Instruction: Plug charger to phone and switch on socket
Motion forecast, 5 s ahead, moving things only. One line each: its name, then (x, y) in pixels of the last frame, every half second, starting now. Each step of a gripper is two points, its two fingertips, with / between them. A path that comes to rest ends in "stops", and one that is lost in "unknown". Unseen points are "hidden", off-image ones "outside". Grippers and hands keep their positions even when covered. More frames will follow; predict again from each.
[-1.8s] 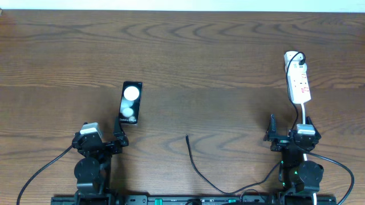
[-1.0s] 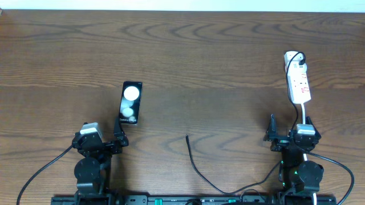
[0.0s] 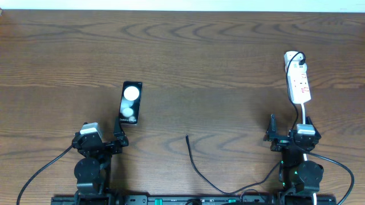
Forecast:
robot's left gripper: (89, 123)/(118, 118) (89, 123)/(118, 118) (89, 123)/(118, 118) (89, 123)/(118, 118) (89, 123)/(118, 118) (88, 121)/(117, 116) (78, 100)/(111, 96) (86, 75)/(118, 73) (95, 80)/(124, 78) (98, 87)/(127, 85) (111, 88)/(138, 88)

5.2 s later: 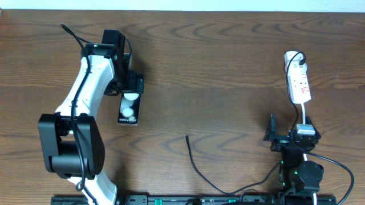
robot's left gripper: (114, 91)/(140, 91) (114, 88)/(140, 88) (116, 95)/(141, 95) (117, 98)/(142, 99) (117, 100)/(142, 101) (117, 100)/(142, 100) (117, 96)/(142, 96) (116, 98)/(141, 98) (119, 100)/(144, 101) stops

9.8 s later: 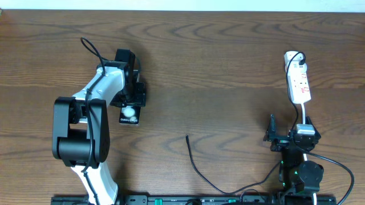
black Galaxy smartphone: (131, 102) (131, 102) (132, 102) (129, 102) (129, 97) (161, 76) (179, 52) (179, 35) (176, 30) stops
robot's left gripper: (124, 104)/(142, 104) (124, 104)/(141, 104) (125, 104)/(141, 104) (123, 103)/(139, 104) (122, 98)/(140, 99) (158, 86)/(170, 84) (177, 54)/(182, 45) (179, 39)/(178, 21) (176, 39)/(173, 17) stops

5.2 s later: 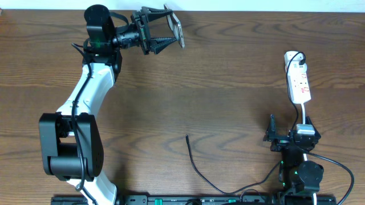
robot's right gripper: (272, 115)/(305, 117) (272, 115)/(305, 117) (272, 115)/(305, 117) (272, 115)/(305, 117) (272, 115)/(305, 117) (272, 115)/(305, 117) (272, 115)/(305, 117) (272, 115)/(305, 117) (272, 115)/(305, 117) (272, 115)/(305, 117) (265, 113)/(298, 108)

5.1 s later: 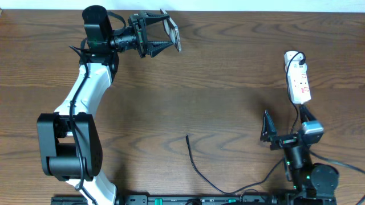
black Galaxy smartphone: (171, 30) (180, 37) (189, 45) (208, 54) (218, 60) (227, 64) (227, 64) (230, 66) (233, 69) (232, 69) (232, 72)
robot's left gripper: (171, 39)/(168, 18) (181, 46)/(180, 26) (189, 54)/(192, 36) (205, 62)/(210, 45) (221, 72)/(228, 56) (222, 73)/(229, 57) (222, 73)/(229, 57) (226, 76)/(234, 61) (228, 78)/(237, 63) (227, 77)/(235, 62) (227, 80)/(239, 60)
robot's right gripper: (265, 110)/(299, 105) (255, 79)/(279, 67) (236, 77)/(251, 71) (216, 88)/(232, 75) (216, 89)/(232, 75) (218, 87)/(232, 77) (221, 82)/(235, 76) (216, 82)/(231, 77) (221, 81)/(232, 77) (229, 78)/(232, 77) (229, 78)/(229, 78)

